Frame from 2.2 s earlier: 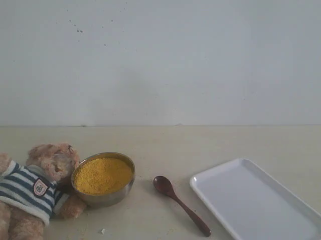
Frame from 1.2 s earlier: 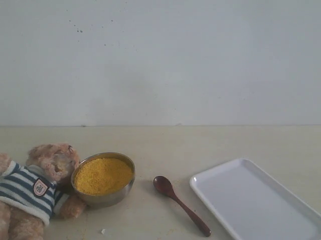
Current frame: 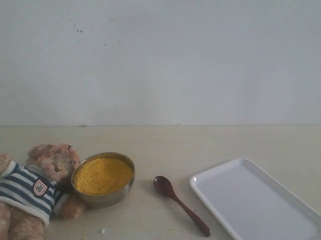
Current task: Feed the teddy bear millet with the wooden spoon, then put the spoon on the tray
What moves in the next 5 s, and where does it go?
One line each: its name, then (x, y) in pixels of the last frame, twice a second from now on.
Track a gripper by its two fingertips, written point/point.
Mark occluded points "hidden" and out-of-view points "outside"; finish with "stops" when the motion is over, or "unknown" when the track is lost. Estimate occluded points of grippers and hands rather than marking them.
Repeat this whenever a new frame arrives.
teddy bear in striped sweater: (35, 193) (35, 193) (35, 193) (35, 193) (33, 193) (17, 156) (37, 161) (44, 160) (42, 149) stops
robot's left gripper: outside outside/(5, 149) outside/(25, 156) (9, 193)/(55, 195) (26, 196)/(48, 195) outside/(3, 132) (27, 177)/(47, 170) (40, 160)/(56, 156) (42, 142)/(56, 133) (39, 143)/(54, 134) (39, 143)/(53, 134)
robot's right gripper: outside outside outside outside outside outside outside outside outside (201, 163)/(202, 163) (184, 226)/(194, 213)

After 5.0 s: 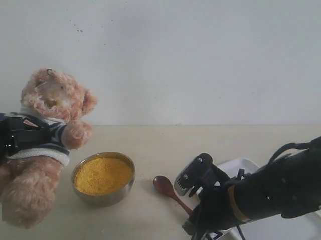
teddy bear in striped sweater: (40, 147) (40, 147) (40, 147) (30, 146) (21, 148) (19, 154) (16, 155) (13, 155) (13, 156) (14, 157) (17, 167)
dark wooden spoon: (180, 203) (179, 203) (175, 205) (185, 168) (191, 122) (189, 88) hidden hidden (123, 167) (131, 173) (125, 156)
robot's left gripper: (39, 143)/(53, 134) (39, 143)/(53, 134) (39, 143)/(53, 134) (23, 145)/(39, 136) (12, 150)/(28, 138) (7, 161)/(23, 148) (8, 152)/(24, 140) outside/(4, 149) outside/(8, 148) outside/(9, 149) outside/(14, 159)
robot's right gripper: (184, 226)/(194, 213) (181, 231)/(196, 214) (184, 227)/(190, 222) (200, 193)/(206, 188) (176, 154)/(183, 149) (167, 110)/(174, 106) (230, 148)/(233, 140) (156, 140)/(155, 131) (140, 175)/(140, 167) (146, 180)/(149, 172) (140, 167)/(144, 161)

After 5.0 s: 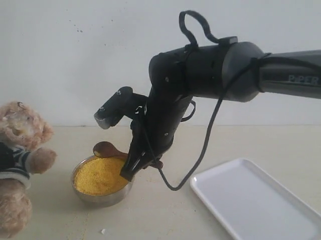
teddy bear in striped sweater: (17, 167) (33, 181) (50, 194) (51, 202) (52, 204) (51, 204) (51, 201) (50, 197) (46, 187) (38, 179) (30, 170)
dark wooden spoon: (125, 156) (121, 149) (117, 143) (76, 137) (72, 146) (78, 152) hidden hidden (154, 123) (142, 142) (130, 160)
robot's left gripper: outside/(14, 159) (24, 211)/(39, 197) (48, 218)/(58, 199) (51, 232)/(60, 212) (55, 230)/(63, 209) (55, 227)/(63, 207) (55, 227)/(63, 207) (55, 225)/(63, 205) (45, 199)/(55, 181) (32, 168)/(45, 155) (16, 181)/(30, 168)
robot's right gripper: (140, 167)/(144, 161) (161, 160)/(166, 154) (139, 153)/(143, 146) (100, 152)/(104, 142) (99, 156)/(102, 146) (100, 158)/(101, 148) (118, 162)/(118, 152) (116, 157)/(116, 146) (191, 134)/(192, 125) (138, 143)/(139, 135) (148, 160)/(147, 152)

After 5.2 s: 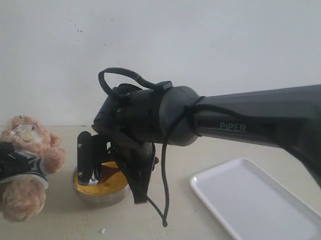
teddy bear in striped sweater: (27, 167) (27, 167) (28, 166) (29, 166) (35, 170) (46, 186) (48, 189) stops
dark wooden spoon: (125, 168) (121, 175) (117, 179) (122, 165) (133, 163) (126, 142) (123, 127) (67, 114) (81, 144) (81, 149) (78, 145)
robot's left gripper: (17, 181)/(31, 167) (17, 181)/(31, 167) (19, 180)/(32, 166) (19, 179)/(33, 166) (36, 179)/(47, 164) (50, 212)/(58, 193) (55, 208)/(61, 188) stops
robot's right gripper: (141, 170)/(141, 162) (139, 181)/(140, 172) (134, 188)/(136, 180) (138, 174)/(142, 166) (142, 182)/(148, 178) (133, 162)/(140, 159) (135, 137)/(142, 134) (76, 132)/(85, 128) (104, 165)/(110, 158) (111, 161)/(115, 153) (97, 153)/(99, 143)

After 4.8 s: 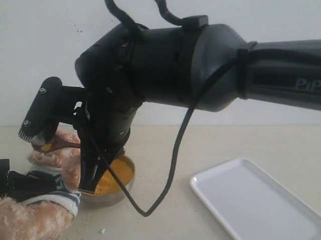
teddy bear in striped sweater: (48, 188) (48, 188) (48, 188) (48, 188) (48, 188) (42, 184) (32, 178) (21, 172) (17, 170) stops
dark wooden spoon: (75, 146) (81, 143) hidden hidden (151, 121) (146, 130) (138, 144) (129, 159) (126, 170) (125, 177) (123, 182)
robot's left gripper: (54, 206)/(60, 187) (54, 206)/(60, 187) (54, 206)/(60, 187) (54, 206)/(60, 187) (54, 206)/(60, 187) (45, 191)/(49, 172) (34, 185)/(39, 168) (8, 191)/(15, 172) (9, 190)/(15, 171) stops
robot's right gripper: (100, 157)/(103, 147) (105, 150)/(107, 140) (108, 143)/(108, 133) (110, 144)/(110, 134) (139, 128)/(143, 119) (181, 152)/(185, 144) (154, 141)/(157, 133) (148, 157)/(148, 149) (148, 166)/(148, 158) (143, 188)/(143, 179) (141, 191)/(144, 183)

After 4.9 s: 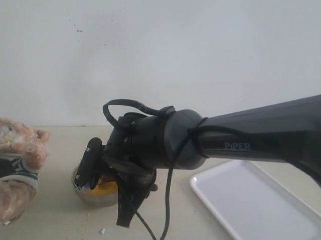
teddy bear in striped sweater: (18, 168) (23, 171) (24, 171) (28, 193) (30, 197) (30, 198) stops
dark wooden spoon: (123, 183) (124, 178) (135, 182) (133, 156) (75, 159) (68, 164) (61, 169) hidden hidden hidden hidden
robot's left gripper: (10, 188)/(16, 170) (15, 188)/(22, 170) (21, 189)/(28, 171) (26, 216)/(33, 197) (27, 224)/(34, 204) (28, 230)/(35, 210) stops
robot's right gripper: (137, 190)/(140, 181) (139, 185)/(142, 177) (150, 195)/(154, 188) (148, 172)/(153, 165) (96, 176)/(102, 168) (79, 178)/(85, 169) (74, 187)/(79, 178) (77, 173)/(80, 163) (87, 176)/(88, 167) (86, 169)/(86, 160) (93, 166)/(95, 157)

